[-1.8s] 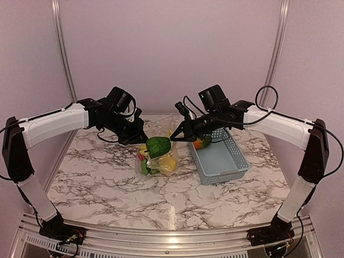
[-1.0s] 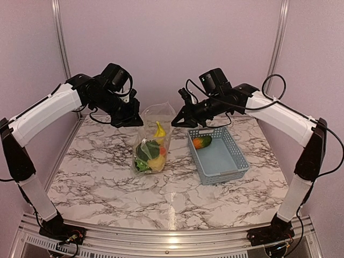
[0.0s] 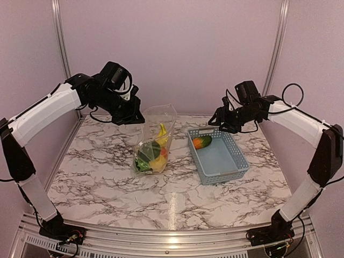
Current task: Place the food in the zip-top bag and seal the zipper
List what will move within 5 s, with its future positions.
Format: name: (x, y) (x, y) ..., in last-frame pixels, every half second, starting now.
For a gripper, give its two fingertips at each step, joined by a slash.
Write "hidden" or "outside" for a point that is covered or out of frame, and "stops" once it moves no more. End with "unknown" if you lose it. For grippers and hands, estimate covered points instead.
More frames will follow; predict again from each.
clear zip-top bag: (155, 140) (154, 140) (152, 140) (150, 139) (150, 140) (152, 141) (155, 143) (156, 144) (156, 145) (156, 145) (155, 148)
green and orange mango: (202, 142) (202, 142) (202, 142) (202, 142) (203, 135) (204, 121) (186, 110) (171, 109) (168, 139) (168, 143) (166, 145)
yellow banana: (161, 138) (160, 138) (159, 138) (158, 137) (158, 138) (161, 139) (163, 141) (164, 142) (163, 144) stops
robot's left gripper: (143, 121)/(143, 121) (143, 122)/(143, 122) (140, 123)/(140, 123) (136, 123)/(136, 123) (133, 123)/(133, 123) (138, 125)/(138, 125) (143, 127)/(143, 127) (146, 127)/(146, 127) (146, 127)/(146, 127) (148, 127)/(148, 127) (150, 124)/(150, 124)
robot's right gripper: (209, 123)/(218, 128) (207, 134)/(217, 140) (202, 136)/(211, 144) (200, 137)/(208, 146) (201, 137)/(206, 144) (208, 116)/(214, 122) (188, 101)/(196, 104) (170, 106)/(179, 104) (163, 116)/(177, 110) (160, 125)/(169, 116) (163, 144)/(169, 133)

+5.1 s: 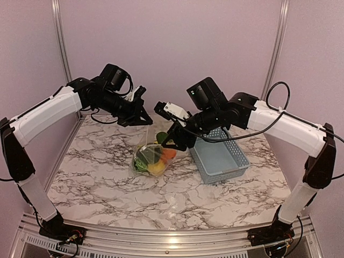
clear zip-top bag: (155, 149) (155, 151) (155, 153) (153, 154) (154, 156) (155, 157) (157, 158) (156, 159) (154, 160) stops
green and orange mango: (166, 146) (166, 153) (165, 158) (160, 156) (156, 159) (157, 160) (161, 162) (162, 164) (159, 166) stops
green bell pepper: (149, 154) (148, 155) (147, 158) (143, 154) (139, 156) (138, 157) (140, 158) (139, 159) (136, 160) stops
yellow banana: (161, 147) (158, 150) (156, 153) (158, 159) (163, 167) (164, 170) (165, 172) (164, 174) (160, 176) stops
yellow lemon-like fruit: (156, 167) (156, 169) (154, 171) (146, 169) (137, 173) (135, 175) (135, 176) (135, 177) (131, 178) stops
round orange fruit: (161, 160) hidden hidden hidden (151, 184) (151, 184) (150, 186) (149, 187) (145, 188) stops
green leafy vegetable: (140, 164) (140, 164) (139, 164) (134, 165) (128, 173) (126, 175) (127, 175) (125, 175) (122, 175) stops
robot's left gripper: (152, 123)/(152, 123) (160, 125)/(160, 125) (147, 116)/(156, 114) (118, 122)/(125, 128) (132, 132)/(137, 138) (141, 130)/(143, 133) (143, 126)/(143, 127) (141, 126)/(141, 126) (137, 130)/(137, 130) stops
robot's right gripper: (162, 146)/(168, 135) (158, 157)/(161, 148) (156, 151)/(156, 151) (150, 138)/(150, 138) (146, 129)/(146, 129) (146, 131)/(146, 131) (151, 133)/(151, 133) (151, 126)/(156, 120) (140, 129)/(146, 120) (137, 127)/(139, 122) (138, 125)/(139, 124)

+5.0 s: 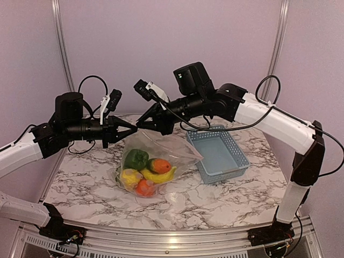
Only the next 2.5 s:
clear zip-top bag: (153, 160) (150, 156) (149, 156) (148, 156) (147, 156) (145, 154)
green and orange mango: (159, 166) (155, 162) (154, 163) (153, 163) (152, 163) (150, 161)
yellow banana: (160, 176) (157, 173) (155, 174) (154, 174) (153, 174) (152, 171)
yellow lemon-like fruit: (131, 177) (127, 174) (126, 174) (125, 174) stops
round orange fruit: (145, 188) (142, 185) (141, 185) (140, 185) stops
robot's left gripper: (136, 128)/(136, 128) (128, 123)/(128, 123) (125, 123)/(125, 123) (124, 122)/(124, 122) (124, 123)/(124, 123) (123, 119)/(123, 119)
robot's right gripper: (138, 125)/(139, 124) (156, 131)/(156, 131) (171, 142)/(171, 142) (181, 147)/(181, 147) (186, 152)/(186, 151) (185, 159)/(191, 152)

